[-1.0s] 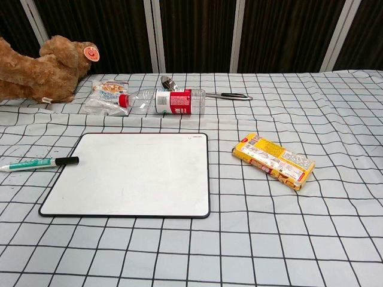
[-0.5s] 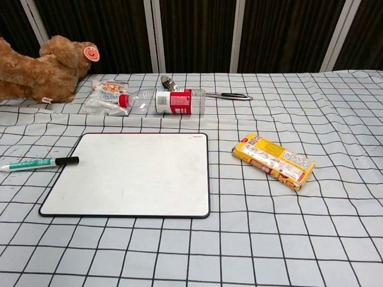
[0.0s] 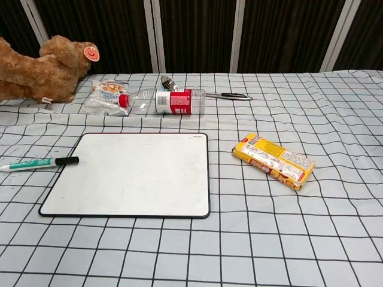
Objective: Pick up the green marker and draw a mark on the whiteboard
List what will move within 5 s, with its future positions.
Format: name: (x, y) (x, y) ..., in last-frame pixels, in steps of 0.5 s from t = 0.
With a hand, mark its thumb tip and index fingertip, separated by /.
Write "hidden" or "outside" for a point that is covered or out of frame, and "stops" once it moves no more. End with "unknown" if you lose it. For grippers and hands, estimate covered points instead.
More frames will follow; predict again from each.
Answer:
green marker with black cap: (39, 164) (39, 164) (39, 164) (40, 164) (41, 161) (75, 122) (138, 109) (165, 127) (166, 130) (148, 127) (124, 107)
robot hand with orange thumb: outside (18, 165)/(23, 149) (30, 171)/(33, 156) (43, 172)/(45, 158) (47, 167)/(47, 155) (81, 127)/(77, 115) (142, 113)/(135, 101) (171, 132)/(164, 120) (170, 135)/(164, 123) (153, 131)/(148, 120) (129, 111)/(123, 100)

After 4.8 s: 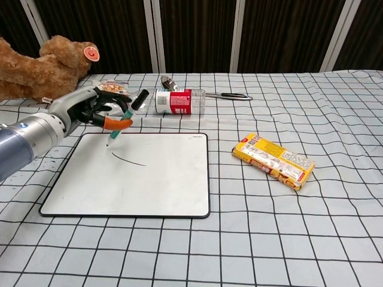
green marker with black cap: (127, 117) (119, 91) (134, 114) (139, 121) (144, 125) (148, 129) (146, 134) (131, 139) (103, 103) (61, 115) (59, 135)
robot hand with orange thumb: (132, 122)/(127, 111) (124, 95)/(117, 83) (139, 119)/(132, 108) (145, 126)/(138, 115) (149, 129)/(143, 118) (153, 133)/(148, 122) (152, 138)/(146, 127) (136, 143)/(130, 131) (108, 109)/(101, 94) (66, 122)/(64, 109) (55, 148)/(57, 131)

